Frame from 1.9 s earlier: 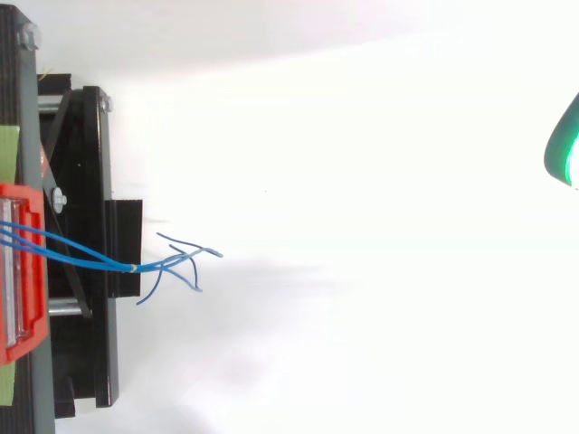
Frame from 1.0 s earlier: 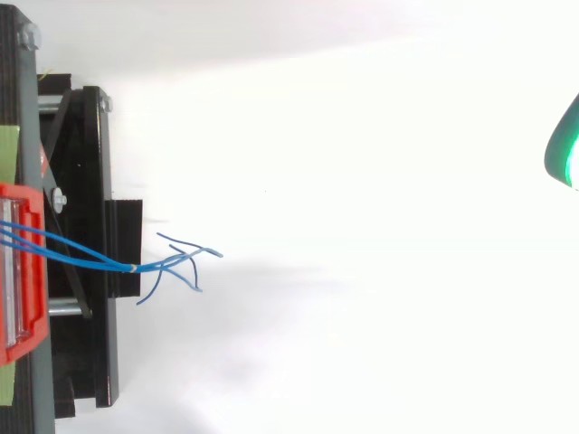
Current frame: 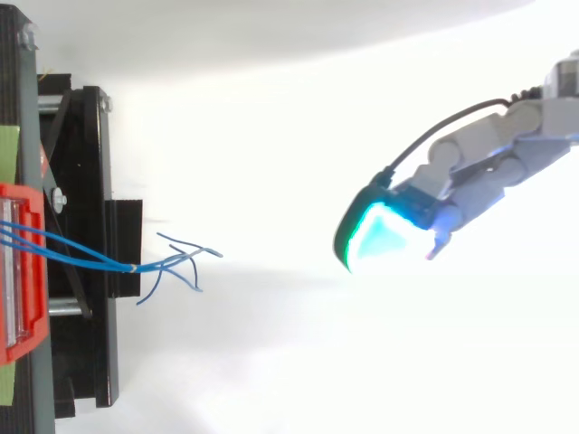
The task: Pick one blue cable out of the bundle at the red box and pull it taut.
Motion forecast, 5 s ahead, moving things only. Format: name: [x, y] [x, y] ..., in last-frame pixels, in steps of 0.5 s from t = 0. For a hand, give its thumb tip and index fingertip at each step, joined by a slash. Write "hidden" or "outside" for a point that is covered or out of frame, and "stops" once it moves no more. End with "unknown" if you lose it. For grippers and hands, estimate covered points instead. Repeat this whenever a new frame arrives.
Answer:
robot hand: [570, 384]/[364, 274] [442, 399]/[257, 305] [357, 363]/[203, 281] [310, 297]/[189, 231] [263, 300]/[166, 241] [217, 348]/[138, 291] [201, 350]/[139, 299] [188, 336]/[131, 291] [180, 304]/[136, 269] [182, 295]/[137, 262] [151, 283]/[120, 269]

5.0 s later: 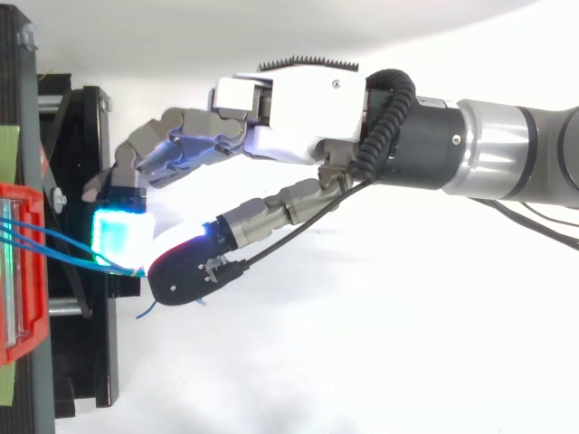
robot hand: [151, 283]/[120, 269] [162, 296]/[123, 258] [172, 301]/[133, 261] [174, 303]/[133, 266] [158, 313]/[118, 274] [149, 310]/[111, 288] [147, 300]/[113, 279] [146, 289]/[114, 271] [143, 291]/[116, 276] [140, 288]/[117, 278] [151, 303]/[116, 281]

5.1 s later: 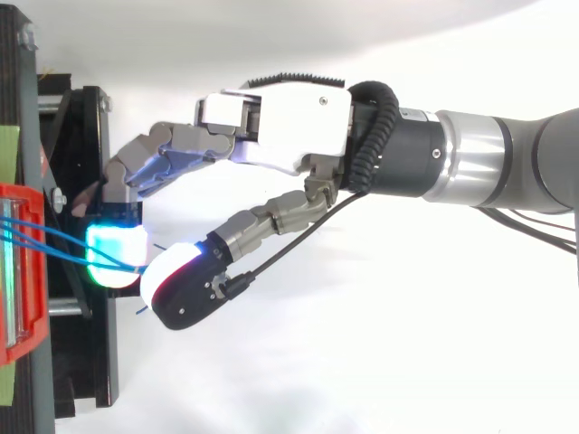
blue cable bundle: [121, 265] [124, 263] [127, 264] [136, 258] [143, 249] [146, 250] [146, 251] [147, 252] [149, 256] [144, 263] [138, 267]
robot hand: [154, 307]/[116, 282] [150, 308]/[124, 286] [152, 311]/[126, 287] [177, 315]/[145, 280] [185, 306]/[159, 271] [174, 299]/[162, 275] [192, 323]/[162, 278] [162, 288]/[163, 278] [167, 297]/[164, 278] [177, 309]/[165, 278] [183, 317]/[166, 278]

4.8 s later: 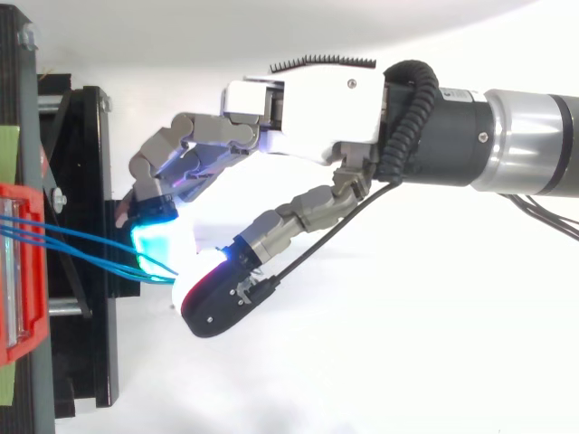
blue cable bundle: [138, 267] [137, 267] [137, 267] [130, 262] [116, 265] [117, 263] [120, 262] [125, 261] [129, 258] [134, 251] [139, 246]
robot hand: [184, 316]/[166, 278] [183, 317]/[166, 278] [183, 317]/[165, 278] [182, 311]/[154, 270] [163, 314]/[128, 273] [157, 319]/[121, 285] [154, 317]/[123, 292] [157, 305]/[134, 291] [159, 301]/[136, 288] [168, 305]/[139, 282] [179, 309]/[147, 276]

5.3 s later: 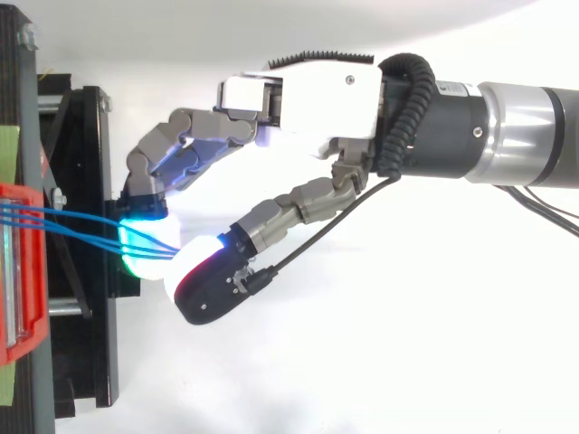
blue cable bundle: [140, 246] [144, 246] [145, 246] [147, 248] [149, 254] [145, 259] [142, 261] [137, 262] [133, 262] stops
robot hand: [175, 304]/[152, 275] [178, 305]/[156, 275] [183, 312]/[158, 276] [162, 288]/[159, 279] [169, 298]/[161, 280] [173, 305]/[162, 282] [179, 314]/[162, 284] [186, 322]/[160, 285] [191, 326]/[157, 285] [188, 323]/[153, 285] [181, 317]/[151, 284]

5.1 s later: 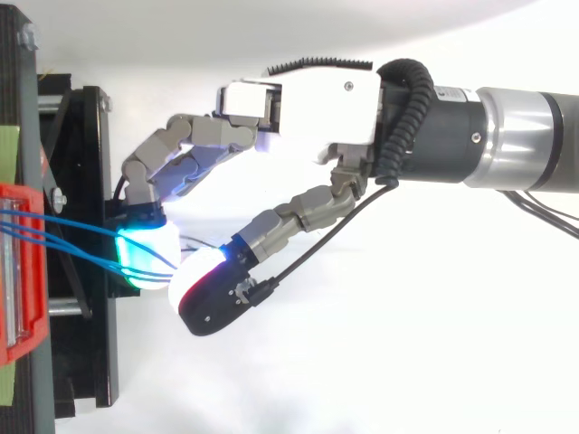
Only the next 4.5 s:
blue cable bundle: [129, 263] [129, 259] [128, 259] [126, 263] [123, 265] [119, 269] [119, 270] [122, 269] [120, 272] [117, 275]
robot hand: [180, 316]/[151, 284] [183, 318]/[158, 282] [185, 321]/[158, 283] [185, 320]/[152, 283] [185, 315]/[142, 284] [191, 321]/[124, 281] [183, 321]/[129, 282] [171, 307]/[137, 284] [179, 317]/[144, 286] [181, 320]/[148, 286]

